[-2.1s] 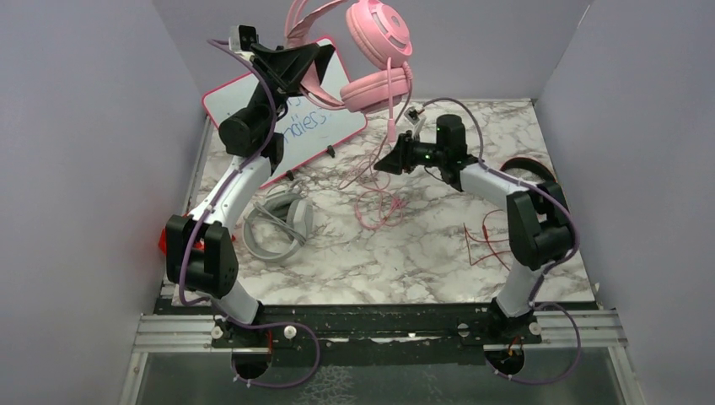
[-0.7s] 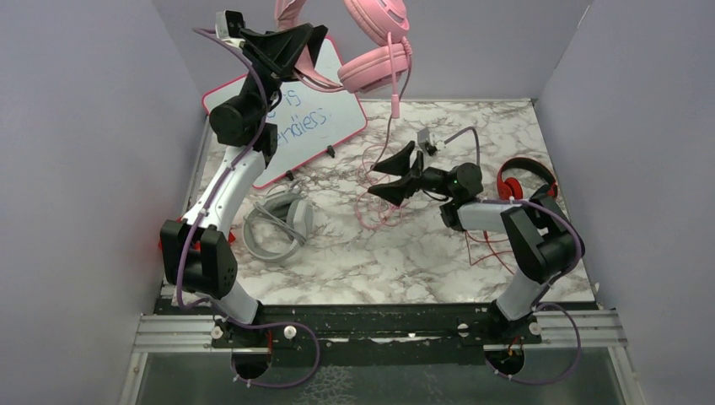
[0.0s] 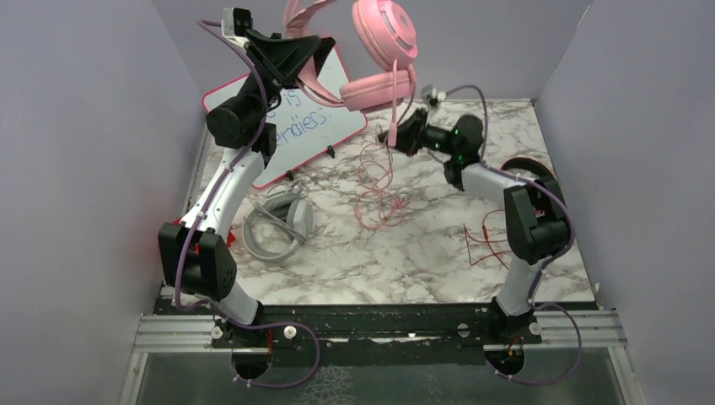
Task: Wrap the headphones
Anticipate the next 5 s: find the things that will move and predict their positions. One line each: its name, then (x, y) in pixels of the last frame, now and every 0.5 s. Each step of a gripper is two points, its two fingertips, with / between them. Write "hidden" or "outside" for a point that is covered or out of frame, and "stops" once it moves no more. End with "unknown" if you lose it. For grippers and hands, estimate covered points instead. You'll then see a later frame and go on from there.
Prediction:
pink headphones with cable: (357, 51) (378, 128) (374, 149) (357, 134) (353, 101) (363, 74) (366, 57) (368, 41) (367, 32) (365, 24) (362, 17)
robot's left gripper: (329, 38)/(320, 36) (365, 134)/(363, 131) (359, 146)/(362, 144) (333, 127)/(340, 125) (332, 100)/(338, 97) (341, 66)/(344, 61) (346, 54)/(346, 50) (342, 42)/(341, 38) (337, 27)/(335, 23) (333, 16)/(331, 12) (329, 9)/(325, 5)
robot's right gripper: (377, 136)/(377, 136) (401, 55)/(401, 55) (417, 50)/(418, 50) (406, 72)/(406, 72) (384, 115)/(384, 115) (352, 131)/(352, 131) (357, 137)/(361, 134) (369, 167)/(387, 151) (369, 191)/(380, 178) (352, 193)/(359, 183) (353, 181)/(353, 180)

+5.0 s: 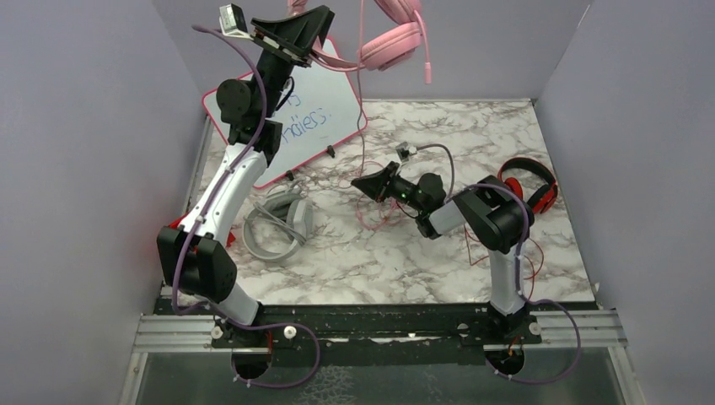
pink headphones with cable: (362, 17) (380, 84) (380, 147) (365, 161) (357, 149) (356, 123) (355, 97) (356, 83) (359, 78) (362, 66) (362, 46)
robot's left gripper: (329, 9)/(325, 5) (345, 53)/(339, 50) (366, 142)/(366, 140) (346, 144)/(350, 143) (334, 144)/(338, 143) (325, 119)/(330, 117) (325, 78)/(330, 76) (337, 72)/(341, 70) (338, 77)/(339, 74) (338, 67)/(339, 63) (332, 38)/(331, 35)
robot's right gripper: (353, 180)/(353, 179) (403, 108)/(403, 108) (417, 84)/(418, 84) (437, 70)/(437, 69) (437, 76)/(438, 76) (400, 99)/(401, 99) (383, 130)/(383, 130) (352, 123)/(352, 123) (364, 125)/(367, 124) (388, 148)/(400, 135) (408, 178)/(425, 169)

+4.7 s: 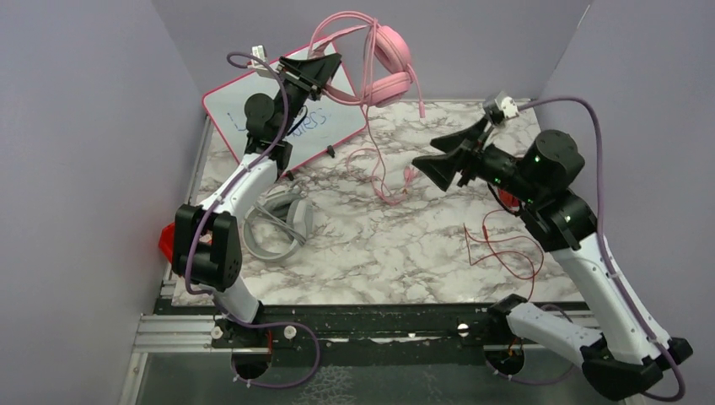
pink headphones with cable: (363, 60) (361, 36) (360, 29) (364, 37) (371, 61) (384, 114) (390, 79) (394, 48) (394, 46) (394, 46) (361, 33)
robot's left gripper: (338, 57)/(338, 53) (331, 30)/(330, 27) (331, 19)/(329, 16) (331, 15)/(328, 12) (345, 50)/(341, 48) (363, 96)/(361, 93) (366, 58)/(363, 56) (366, 18)/(363, 17) (368, 20)/(366, 18) (368, 20)/(366, 18) (336, 15)/(334, 13)
robot's right gripper: (414, 157)/(431, 140) (389, 178)/(400, 171) (371, 162)/(373, 158) (363, 150)/(363, 150) (390, 99)/(390, 99) (414, 92)/(416, 90) (385, 175)/(397, 170) (394, 179)/(408, 182) (381, 199)/(389, 213) (381, 207)/(389, 225) (419, 185)/(420, 186)

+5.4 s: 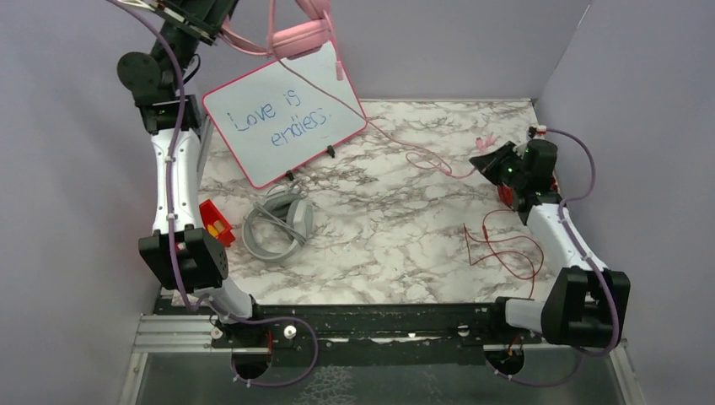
pink headphones with cable: (281, 13) (267, 12) (284, 14) (301, 17) (322, 30) (363, 67) (385, 122) (379, 158) (369, 154) (359, 115) (361, 90)
robot's left gripper: outside outside outside outside outside (324, 26)/(321, 24) (372, 121)/(371, 118) (362, 147)/(365, 146) (348, 141)/(352, 141) (339, 107)/(344, 106) (336, 73)/(341, 72)
robot's right gripper: (474, 161)/(475, 161) (457, 176)/(468, 184) (387, 167)/(401, 152) (356, 199)/(358, 179) (349, 196)/(349, 181) (382, 132)/(382, 132) (425, 101)/(426, 101) (445, 75)/(445, 75) (448, 68)/(448, 68) (432, 90)/(432, 90) (391, 120)/(391, 120)

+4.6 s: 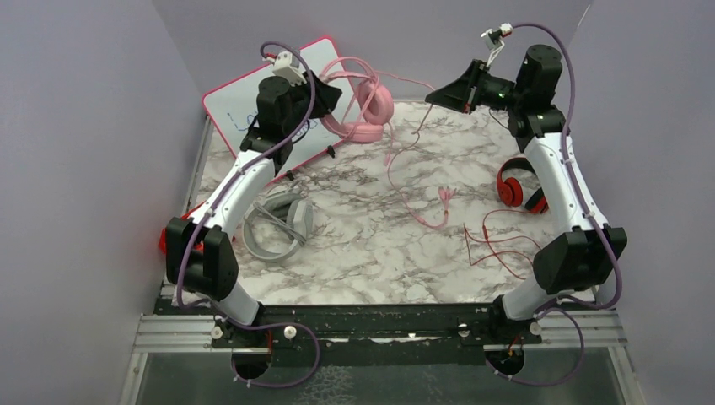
pink headphones with cable: (356, 102) (363, 85) (359, 68) (354, 51) (351, 39) (349, 31) (354, 51) (368, 135) (366, 164) (362, 154) (365, 122)
robot's left gripper: (334, 91)/(339, 90) (337, 72)/(342, 71) (339, 52)/(342, 50) (328, 48)/(328, 45) (317, 30)/(316, 27) (319, 25)/(318, 22) (322, 27)/(320, 24) (348, 104)/(347, 102) (352, 156)/(353, 154) (345, 144)/(347, 143) (344, 114)/(346, 113)
robot's right gripper: (425, 99)/(425, 99) (375, 122)/(375, 122) (357, 104)/(357, 104) (350, 123)/(361, 118) (378, 186)/(395, 165) (368, 198)/(378, 184) (375, 186)/(376, 185) (409, 114)/(409, 114) (421, 104)/(421, 104) (436, 92)/(437, 92) (403, 111)/(403, 111)

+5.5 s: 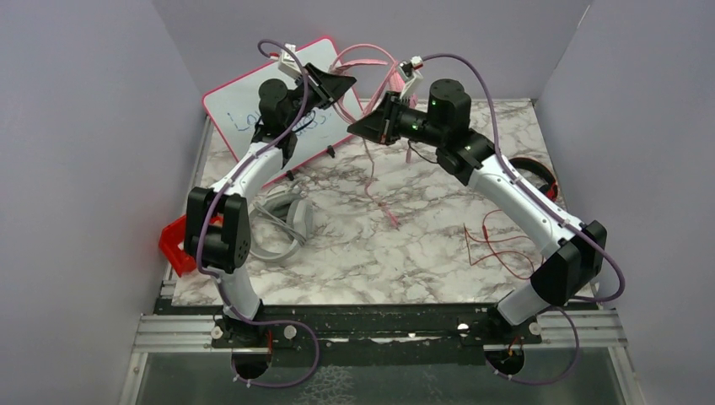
pink headphones with cable: (369, 88) (367, 68) (366, 50) (363, 31) (364, 31) (361, 34) (375, 101) (381, 137) (379, 150) stops
robot's left gripper: (351, 78)/(352, 77) (344, 63)/(344, 61) (339, 40)/(340, 39) (336, 21)/(336, 19) (335, 17)/(334, 16) (330, 15)/(329, 13) (354, 100)/(353, 98) (362, 137)/(363, 136) (360, 146)/(361, 146) (357, 148)/(359, 147) (360, 139)/(361, 139)
robot's right gripper: (350, 128)/(352, 127) (350, 162)/(367, 153) (381, 172)/(402, 156) (380, 198)/(393, 184) (351, 196)/(353, 184) (347, 170)/(347, 169) (421, 80)/(421, 80) (425, 77)/(426, 77) (427, 85)/(427, 85) (408, 102)/(408, 102) (379, 108)/(379, 108)

